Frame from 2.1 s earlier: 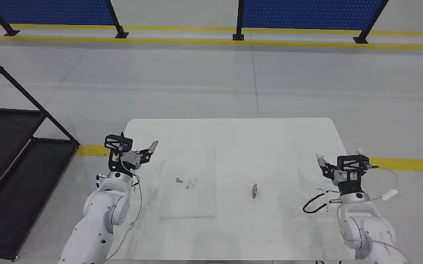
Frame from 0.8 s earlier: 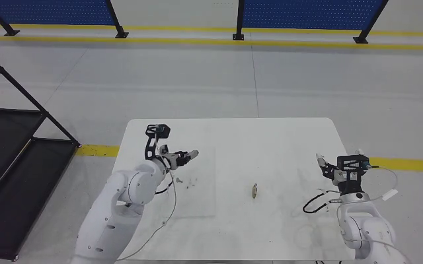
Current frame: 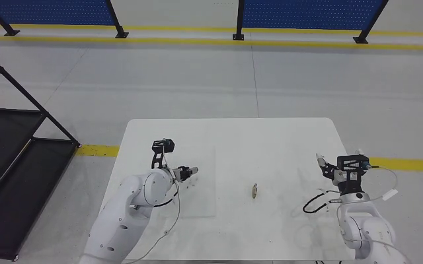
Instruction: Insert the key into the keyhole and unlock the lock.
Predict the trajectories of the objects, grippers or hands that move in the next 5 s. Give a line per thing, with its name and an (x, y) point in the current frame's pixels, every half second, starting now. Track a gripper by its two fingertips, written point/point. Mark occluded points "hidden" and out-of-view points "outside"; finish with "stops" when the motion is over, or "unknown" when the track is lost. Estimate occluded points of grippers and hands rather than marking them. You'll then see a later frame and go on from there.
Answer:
robot's left gripper: (165, 171)/(199, 169) (162, 177)/(195, 174) (174, 178)/(187, 178) (177, 180)/(183, 180) (181, 178)/(181, 178) (194, 170)/(195, 170) (193, 163)/(193, 163) (185, 163)/(185, 163) stops
robot's right gripper: (314, 154)/(360, 152) (314, 154)/(360, 152) (314, 154)/(360, 152) (314, 154)/(360, 152) (314, 154)/(360, 152) (314, 154)/(360, 152) (314, 154)/(360, 152) (314, 154)/(360, 152) (304, 150)/(349, 143) (278, 153)/(319, 138) (259, 178)/(295, 162)

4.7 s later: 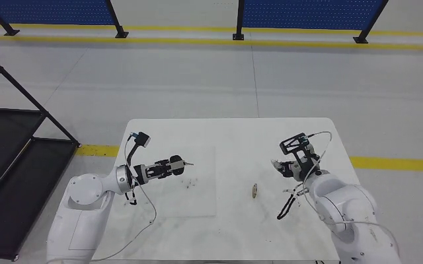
robot's right gripper: (269, 163)/(307, 147) (256, 181)/(293, 167) (250, 186)/(286, 172) (237, 189)/(272, 176) (237, 196)/(269, 184) (236, 196)/(268, 184) (233, 190)/(266, 185) (238, 191)/(272, 186) (246, 193)/(264, 189) (253, 192)/(255, 192) (245, 186)/(246, 186)

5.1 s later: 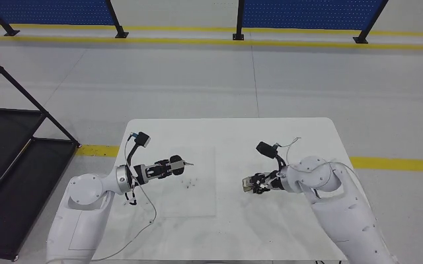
small silver key: (188, 164) (188, 164) (188, 164) (188, 164) (190, 165) (203, 168) (212, 169) (214, 170) (217, 172) stops
brass padlock: (248, 185) (245, 180) (242, 176) (239, 172) (240, 172) (240, 172) (239, 172) (234, 171) stops
robot's left gripper: (185, 163)/(185, 163) (185, 163)/(185, 163) (185, 163)/(185, 163) (185, 163)/(185, 163) (185, 163)/(185, 163) (202, 167)/(202, 167) (210, 168)/(210, 168) (211, 169)/(211, 169) (214, 170)/(214, 170) stops
robot's right gripper: (245, 185)/(245, 185) (239, 172)/(239, 172) (238, 170)/(238, 170) (236, 171)/(236, 171) (236, 171)/(236, 171) (236, 171)/(236, 171) (235, 169)/(235, 170) (230, 170)/(230, 170) stops

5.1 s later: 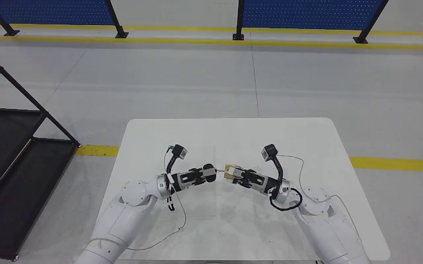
small silver key: (219, 171) (208, 165) (207, 169) (206, 168) (205, 165) stops
robot's left gripper: (217, 170)/(217, 170) (205, 164)/(205, 164) (205, 168)/(205, 168) (204, 163)/(205, 163) (204, 167)/(204, 168) (208, 163)/(208, 163) (202, 166)/(202, 166) stops

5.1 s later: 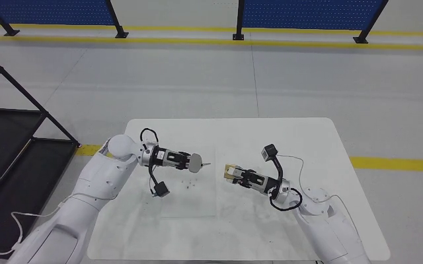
small silver key: (205, 164) (210, 169) (212, 172) (212, 175) (213, 175) stops
brass padlock: (231, 172) (231, 172) (229, 174) (227, 173) (226, 173) (225, 174) (225, 176) stops
robot's left gripper: (203, 166)/(203, 166) (209, 170)/(209, 170) (209, 174)/(209, 174) (209, 177)/(209, 177) (210, 177)/(210, 177) (210, 177)/(210, 177) (210, 178)/(210, 178) stops
robot's right gripper: (227, 171)/(227, 171) (227, 171)/(227, 171) (225, 173)/(225, 174) (223, 172)/(223, 172) (222, 173)/(222, 173) (221, 173)/(221, 174) (220, 175)/(220, 175) (219, 177)/(219, 178) stops

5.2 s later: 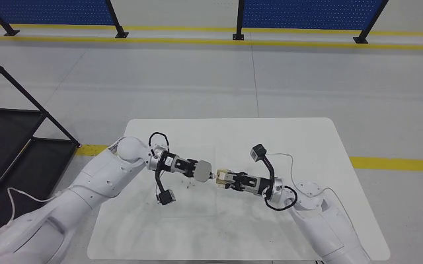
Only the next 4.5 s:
robot's left gripper: (209, 174)/(209, 177) (197, 136)/(196, 170) (201, 123)/(198, 165) (196, 130)/(198, 164) (202, 128)/(207, 148) (201, 146)/(206, 152) (202, 166)/(204, 158) (206, 171)/(208, 160) (211, 175)/(206, 165) (214, 173)/(211, 167)

